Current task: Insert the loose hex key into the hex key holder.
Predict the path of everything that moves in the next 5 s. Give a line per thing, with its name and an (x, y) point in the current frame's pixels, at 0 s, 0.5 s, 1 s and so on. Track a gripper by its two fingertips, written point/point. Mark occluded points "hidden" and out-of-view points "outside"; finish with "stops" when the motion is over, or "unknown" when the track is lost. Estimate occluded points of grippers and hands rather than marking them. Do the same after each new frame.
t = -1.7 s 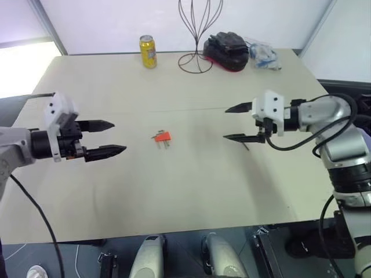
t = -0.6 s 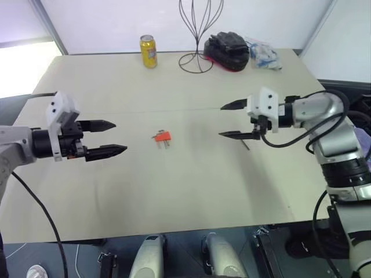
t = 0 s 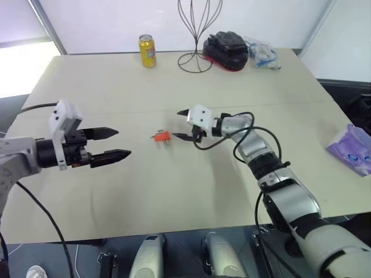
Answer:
orange hex key holder: (162, 137) (159, 138) (156, 138) (152, 140) (152, 140) (152, 140) (149, 127) (145, 113) (143, 105) (141, 105) (140, 102)
left gripper: (119, 132)/(132, 152) (116, 135)/(129, 155) (113, 138)/(127, 158) (110, 137)/(125, 157) (110, 136)/(125, 157) (110, 136)/(126, 157) (119, 125)/(134, 145) (133, 110)/(146, 129) (144, 98)/(157, 117) (146, 95)/(159, 113) (145, 93)/(159, 110)
right gripper: (176, 114)/(172, 134) (172, 119)/(168, 139) (167, 125)/(162, 144) (158, 129)/(153, 147) (159, 131)/(153, 146) (159, 137)/(155, 145) (153, 123)/(154, 131) (149, 107)/(153, 117) (149, 99)/(153, 110) (147, 97)/(152, 109) (146, 94)/(150, 107)

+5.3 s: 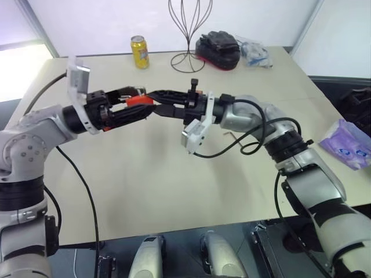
orange hex key holder: (140, 102) (142, 103) (143, 103) (144, 104) (146, 107) (147, 110) (147, 111) (148, 109) (148, 105) (150, 107) (152, 110)
metal hex key: (235, 139) (237, 139) (237, 139) (237, 139) (237, 139) (237, 139) (237, 139) (214, 113) (180, 71) (174, 76) (167, 81)
left gripper: (144, 90)/(157, 107) (145, 102)/(151, 104) (146, 102)/(152, 104) (147, 103)/(153, 104) (149, 106)/(155, 108) (150, 110)/(156, 112) (150, 111)/(156, 113) (150, 109)/(157, 111) (151, 105)/(158, 107) (152, 108)/(159, 109) (154, 110)/(161, 112)
right gripper: (146, 94)/(150, 107) (147, 92)/(150, 107) (148, 92)/(151, 107) (154, 90)/(160, 120) (208, 100)/(196, 124) (235, 120)/(223, 140) (233, 127)/(227, 134) (211, 103)/(212, 106) (186, 56)/(183, 60) (178, 58)/(176, 63) (170, 61)/(168, 66)

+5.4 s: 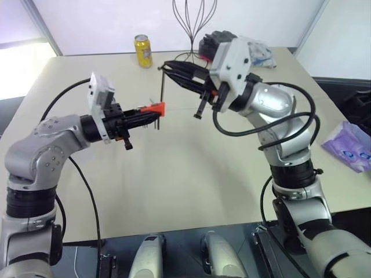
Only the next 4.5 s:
orange hex key holder: (153, 112) (154, 112) (155, 112) (155, 112) (155, 111) (162, 117) (175, 127) (194, 142) (198, 149) (196, 152)
metal hex key: (162, 85) (162, 86) (163, 88) (164, 90) (165, 95) (172, 107) (183, 124) (199, 145) (204, 151) (200, 153)
left gripper: (155, 112)/(162, 114) (156, 112)/(163, 114) (157, 113)/(163, 114) (157, 112)/(163, 114) (157, 111)/(163, 113) (164, 117)/(171, 118) (177, 127)/(182, 128) (195, 142)/(200, 143) (196, 146)/(202, 148) (180, 140)/(192, 144)
right gripper: (163, 63)/(162, 69) (163, 64)/(161, 70) (164, 65)/(163, 71) (166, 68)/(164, 74) (167, 72)/(165, 78) (184, 82)/(181, 96) (213, 99)/(206, 123) (240, 112)/(232, 145) (241, 110)/(232, 144) (238, 110)/(229, 144)

